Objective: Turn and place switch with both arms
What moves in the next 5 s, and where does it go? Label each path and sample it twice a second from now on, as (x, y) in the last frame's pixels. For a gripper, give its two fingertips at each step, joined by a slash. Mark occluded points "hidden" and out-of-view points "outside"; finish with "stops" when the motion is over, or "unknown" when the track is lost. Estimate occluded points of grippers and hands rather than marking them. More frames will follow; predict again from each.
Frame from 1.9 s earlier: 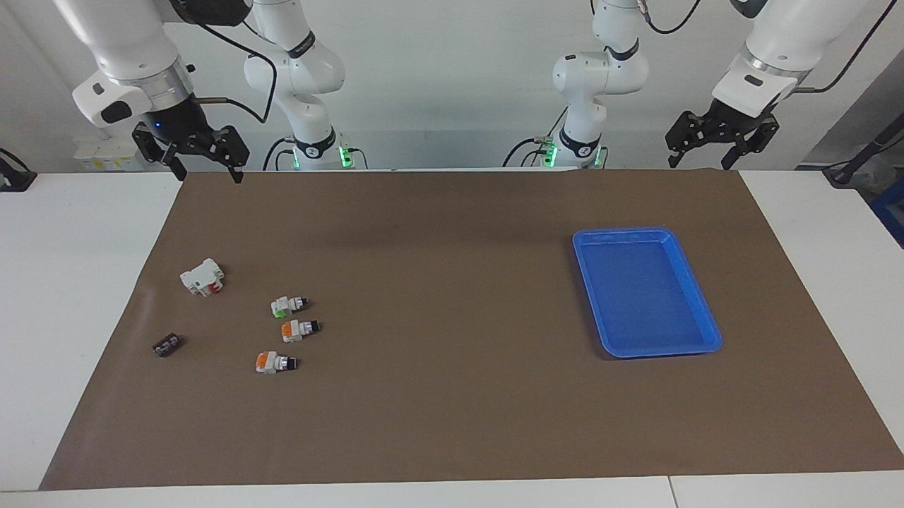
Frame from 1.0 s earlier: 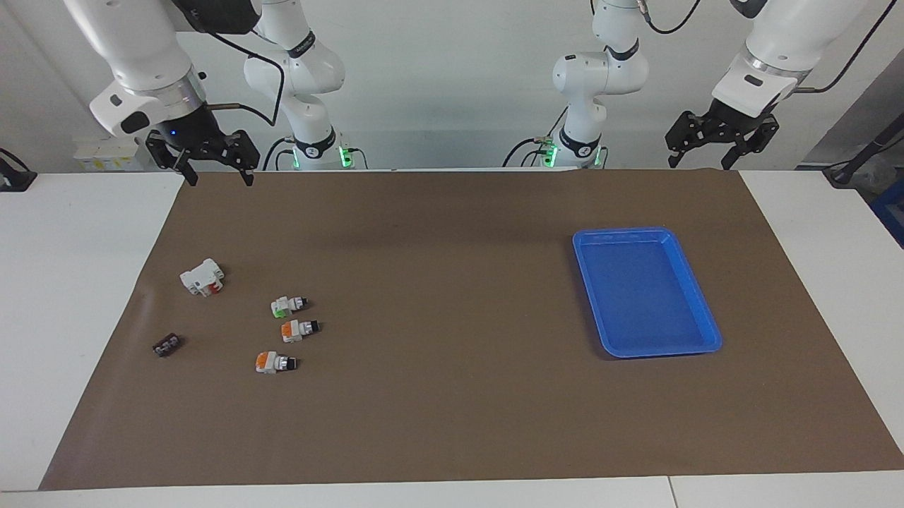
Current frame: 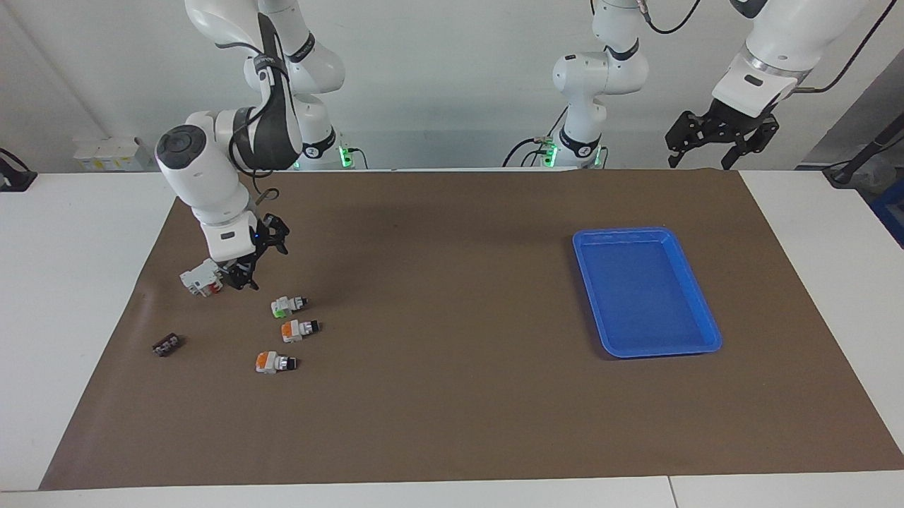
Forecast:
white switch with green base and black knob: (288, 306) (288, 306) (287, 305) (287, 305) (287, 305) (288, 305) (306, 288) (371, 243) (428, 208) (450, 181) (469, 171)
robot's left gripper: (676, 165)/(725, 166) (676, 165)/(725, 166) (676, 165)/(725, 166) (676, 165)/(725, 166) (676, 165)/(725, 166) (676, 165)/(725, 166) (676, 165)/(725, 166) (674, 162)/(723, 163) (653, 152)/(700, 155) (613, 150)/(648, 149) (552, 153)/(589, 157)
robot's right gripper: (259, 293)/(283, 260) (285, 314)/(289, 282) (278, 310)/(281, 279) (274, 314)/(278, 284) (270, 313)/(282, 283) (275, 308)/(282, 294) (293, 296)/(294, 284) (359, 254)/(359, 241) (422, 220)/(421, 208) (442, 196)/(440, 185) (464, 184)/(461, 173)

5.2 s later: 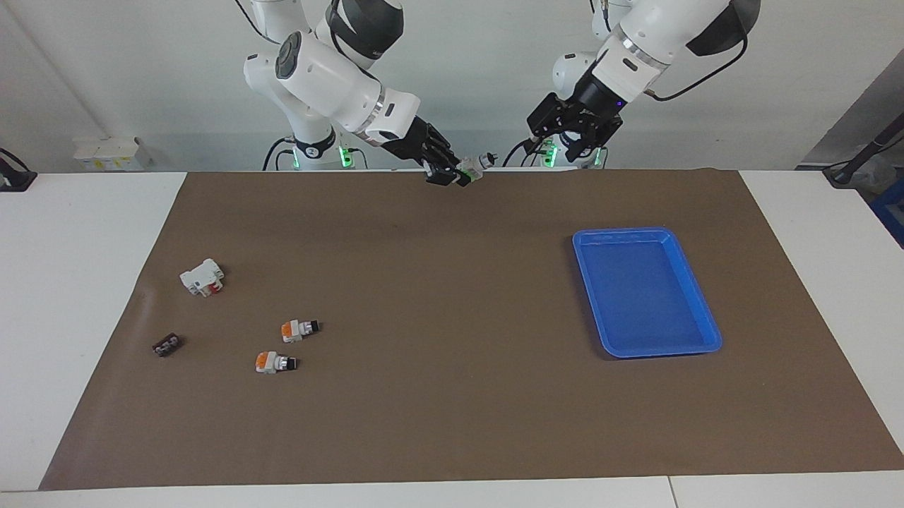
robot's left gripper: (529, 152)/(568, 159) (508, 142)/(534, 157) (501, 140)/(514, 155) (504, 151)/(515, 164) (493, 150)/(503, 162) (491, 153)/(499, 163) (494, 156)/(497, 160) (491, 152)/(495, 155) (483, 152)/(486, 152) (482, 157)/(483, 155) (489, 161)/(489, 158)

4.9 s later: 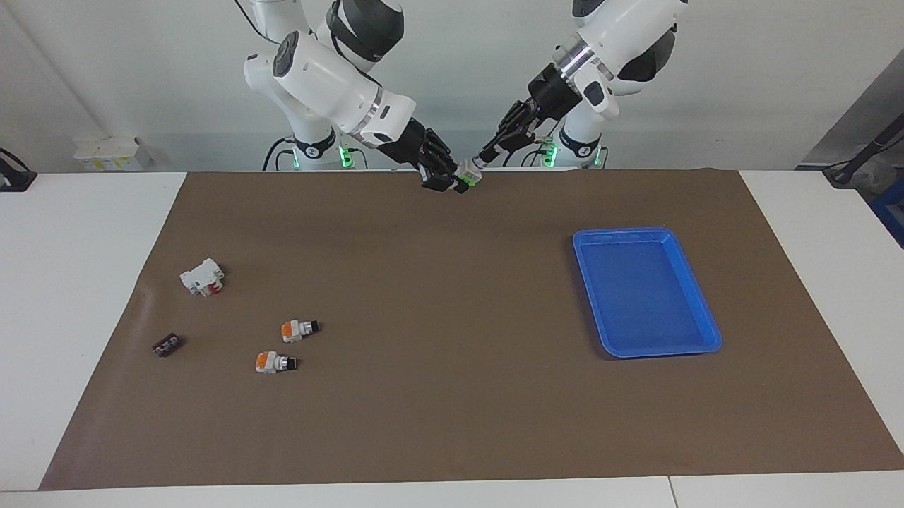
white switch with green base and black knob: (470, 172) (477, 175) (477, 175) (485, 179) (500, 189) (527, 204) (576, 229) (604, 251) (608, 261) stops
robot's left gripper: (486, 159)/(486, 157) (493, 164)/(493, 161) (495, 164)/(495, 161) (502, 167)/(502, 165) (519, 179)/(518, 177) (550, 198)/(550, 195) (594, 223)/(595, 221) (625, 253)/(626, 251) (624, 259)/(628, 254) (630, 256)/(650, 243) (630, 259)/(666, 252)
robot's right gripper: (466, 190)/(464, 179) (471, 193)/(470, 181) (472, 192)/(470, 181) (473, 191)/(472, 179) (468, 188)/(465, 158) (388, 223)/(395, 186) (322, 260)/(341, 228) (270, 268)/(316, 244) (176, 250)/(237, 239) (166, 190)/(220, 193) (171, 189)/(223, 193)

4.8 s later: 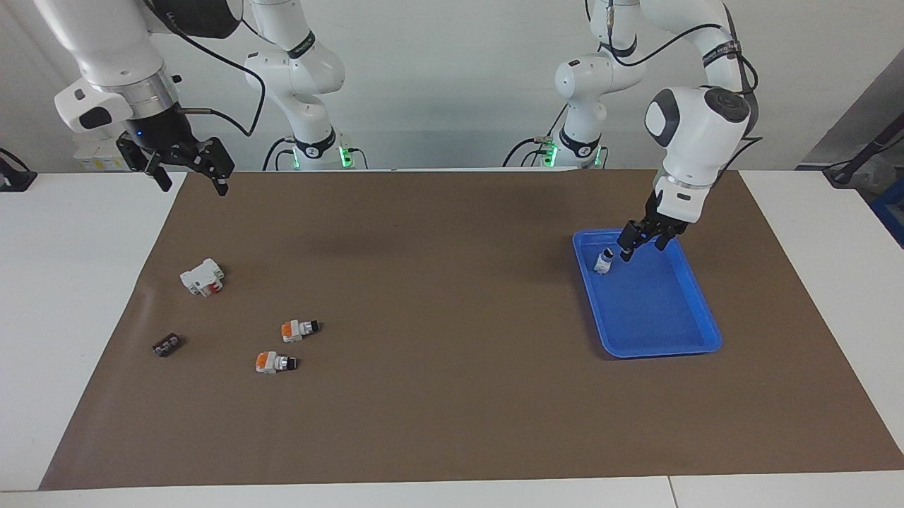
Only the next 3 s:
robot's left gripper: (627, 260)/(659, 249) (652, 245)/(694, 242) (679, 195)/(731, 199) (681, 165)/(734, 171) (689, 154)/(742, 159) stops

